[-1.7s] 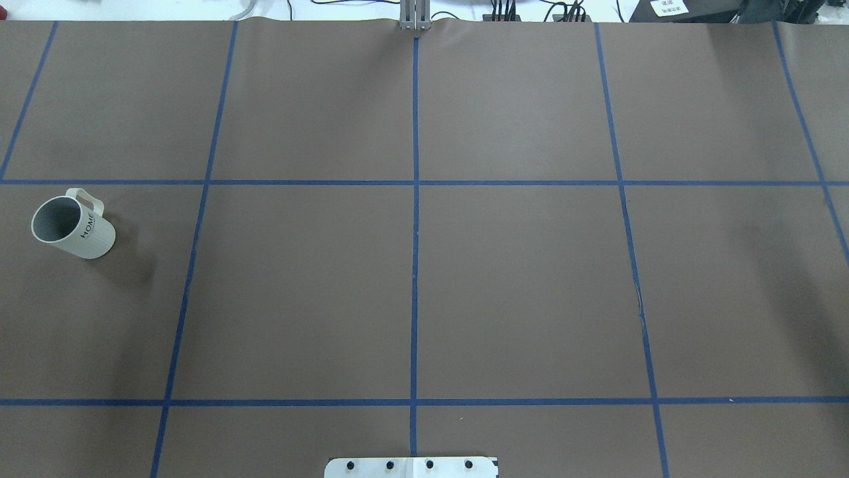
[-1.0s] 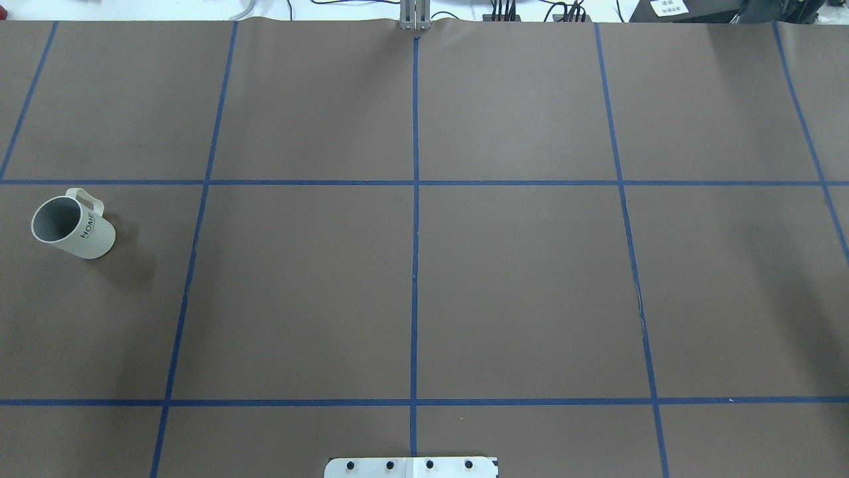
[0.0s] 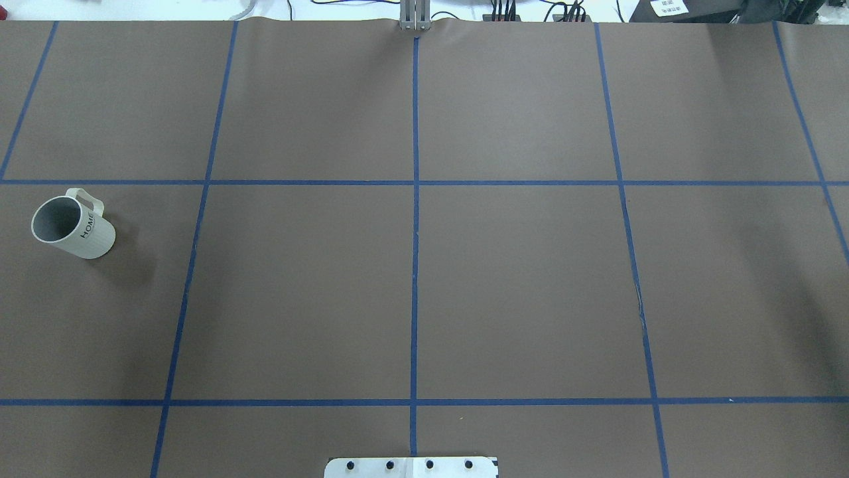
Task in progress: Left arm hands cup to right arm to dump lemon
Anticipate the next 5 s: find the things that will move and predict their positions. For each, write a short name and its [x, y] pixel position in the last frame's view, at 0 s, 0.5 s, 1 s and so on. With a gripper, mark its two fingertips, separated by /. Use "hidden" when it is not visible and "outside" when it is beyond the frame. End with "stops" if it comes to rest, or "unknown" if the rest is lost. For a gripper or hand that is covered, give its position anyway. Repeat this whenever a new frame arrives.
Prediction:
white mug: [74, 224] [74, 224] [74, 224] [74, 224] [75, 224] [80, 220] [85, 202] [108, 166] [167, 130] [256, 94] [314, 83]
robot's left gripper: outside outside outside/[8, 185] [3, 203]/[53, 208] [31, 213]/[57, 216] [47, 214]/[49, 214] [46, 195]/[49, 195] [80, 149]/[82, 149] [156, 100]/[158, 99] [232, 79]/[234, 78] [275, 83]/[277, 82]
robot's right gripper: outside [847, 161]/outside [740, 168]/[774, 147] [698, 179]/[737, 157] [695, 180]/[735, 157] [694, 180]/[733, 157] [669, 159]/[703, 128] [579, 138]/[613, 101] [490, 143]/[527, 100] [414, 131]/[455, 89] [371, 148]/[415, 108]

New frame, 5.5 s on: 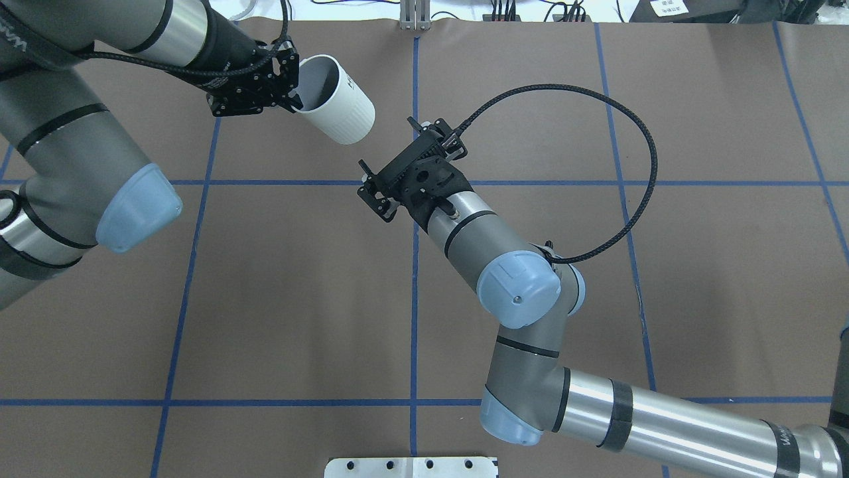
white mug: [334, 100] [352, 121] [363, 132] [373, 137] [380, 140] [382, 142] [380, 143] [386, 138] [416, 119] [489, 101] [612, 108]
yellow-green lemon: hidden hidden hidden [376, 142] [383, 146] [385, 149] [383, 150] [391, 144] [401, 137] hidden hidden
robot's left gripper: [295, 104]/[297, 103] [314, 126]/[316, 125] [326, 140]/[328, 139] [339, 145]/[341, 143] [346, 148]/[348, 147] [347, 152]/[349, 151] [348, 153]/[350, 151] [313, 146]/[350, 128] [196, 100]/[254, 86] [54, 93]/[112, 98] outside/[30, 112]
robot's right gripper: [364, 161]/[408, 122] [362, 167]/[406, 128] [362, 169]/[405, 129] [363, 169]/[406, 130] [362, 169]/[406, 130] [364, 168]/[408, 129] [365, 168]/[407, 130] [364, 167]/[406, 132] [390, 146]/[434, 117] [464, 132]/[509, 104] [589, 145]/[637, 119]

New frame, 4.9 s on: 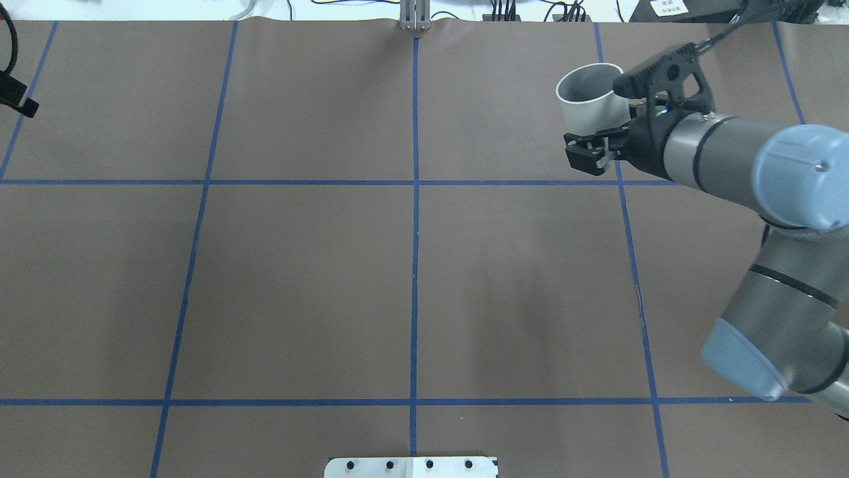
white mug: [594, 101] [689, 141] [785, 182] [834, 203] hidden hidden hidden hidden hidden hidden hidden
robot's right gripper: [567, 139]/[614, 112] [672, 179]/[719, 162] [806, 215]/[843, 203] outside outside outside outside outside outside outside outside

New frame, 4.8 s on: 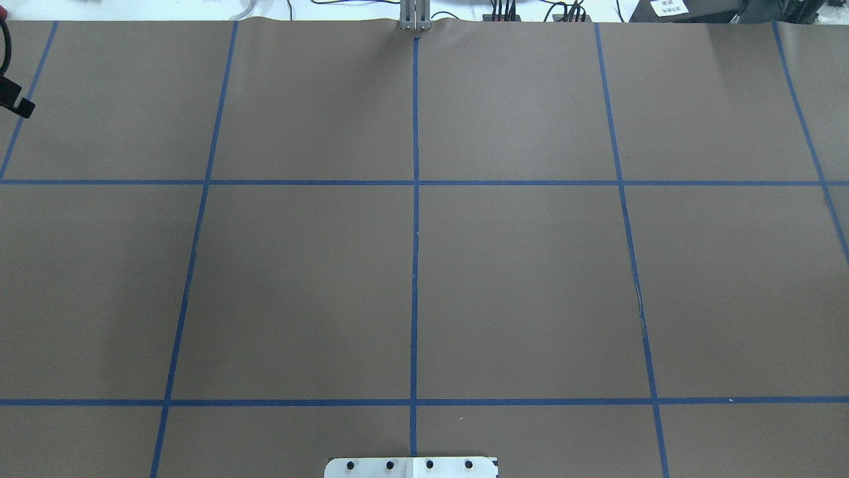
white mug: hidden hidden hidden hidden hidden hidden hidden hidden [688, 33] [584, 63] [482, 82]
robot's left gripper: outside/[29, 112] outside/[29, 112] outside/[29, 112] outside/[28, 114] outside/[27, 117] outside/[28, 117] outside/[28, 118] outside/[29, 119] outside/[35, 115] [13, 88]/[72, 90] [117, 79]/[174, 70]
robot's right gripper: outside outside outside outside outside outside outside [842, 79]/outside [667, 63]/[710, 45] [528, 99]/[573, 80] [444, 114]/[490, 96]

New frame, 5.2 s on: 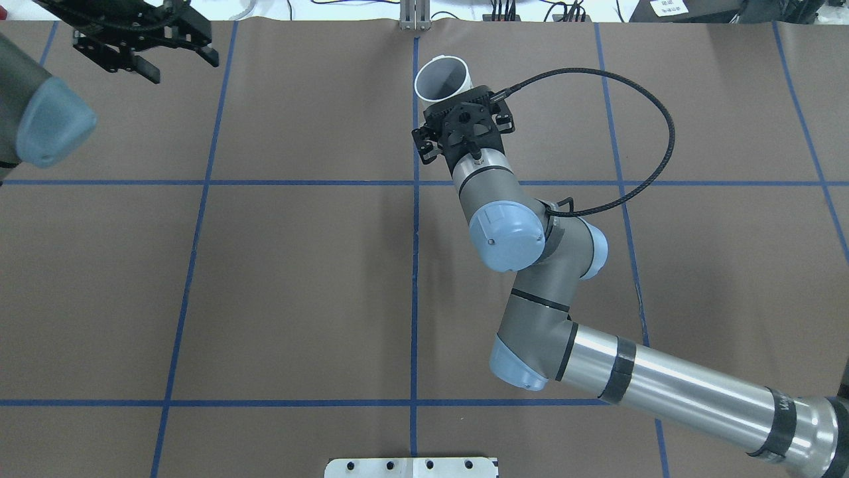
white mug: [446, 88] [418, 100] [415, 110] [409, 111] [402, 114] stops
robot's left gripper: [166, 77]/[220, 62] [262, 70]/[311, 46] [300, 81]/[350, 56] [331, 107]/[375, 87] [352, 117]/[379, 106] [360, 121]/[375, 115] [361, 123]/[374, 118] [364, 122]/[372, 119] stops
robot's right gripper: [427, 114]/[473, 96] [402, 124]/[447, 107] [403, 133]/[446, 113] [397, 133]/[439, 111] [388, 137]/[430, 114] [386, 137]/[428, 115] [385, 136]/[428, 114] [385, 136]/[429, 114] [385, 139]/[433, 114] [390, 147]/[439, 122] [389, 186]/[437, 161]

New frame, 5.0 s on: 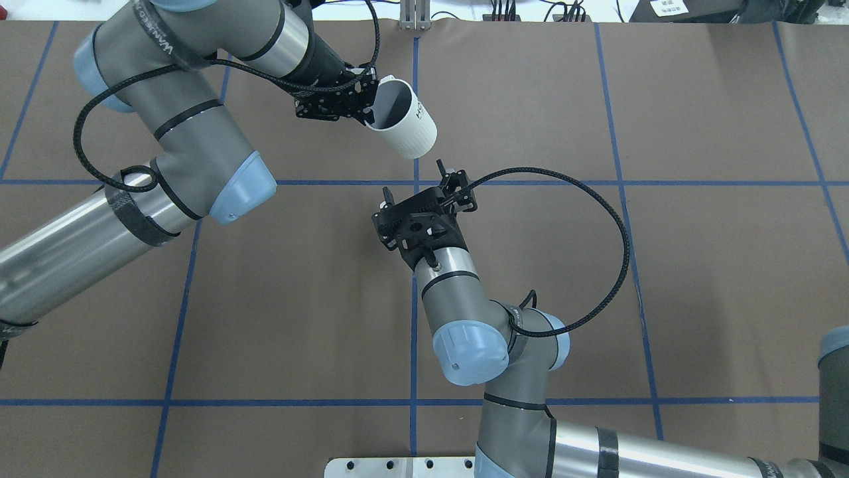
white mug: [402, 118] [400, 116] [398, 114] [388, 110] [347, 102] [250, 110] [164, 145] [110, 186] [85, 213] [85, 222] [102, 231]
robot's left gripper: [368, 119]/[370, 118] [367, 117]/[368, 117] [364, 115]/[365, 114] [355, 112]/[357, 111] [318, 103]/[320, 103] [219, 105]/[220, 104] [127, 141]/[129, 141] [80, 175]/[81, 175] [35, 214]/[37, 214] [40, 218]/[42, 219] [69, 220]/[72, 221]
robot's right gripper: [389, 188]/[437, 162] [400, 192]/[453, 165] [431, 157]/[483, 130] [483, 115]/[533, 90] [561, 99]/[610, 80] [646, 69]/[699, 61] [730, 66]/[781, 58] [801, 82]/[846, 65] [812, 95]/outside [813, 98]/outside [815, 102]/outside

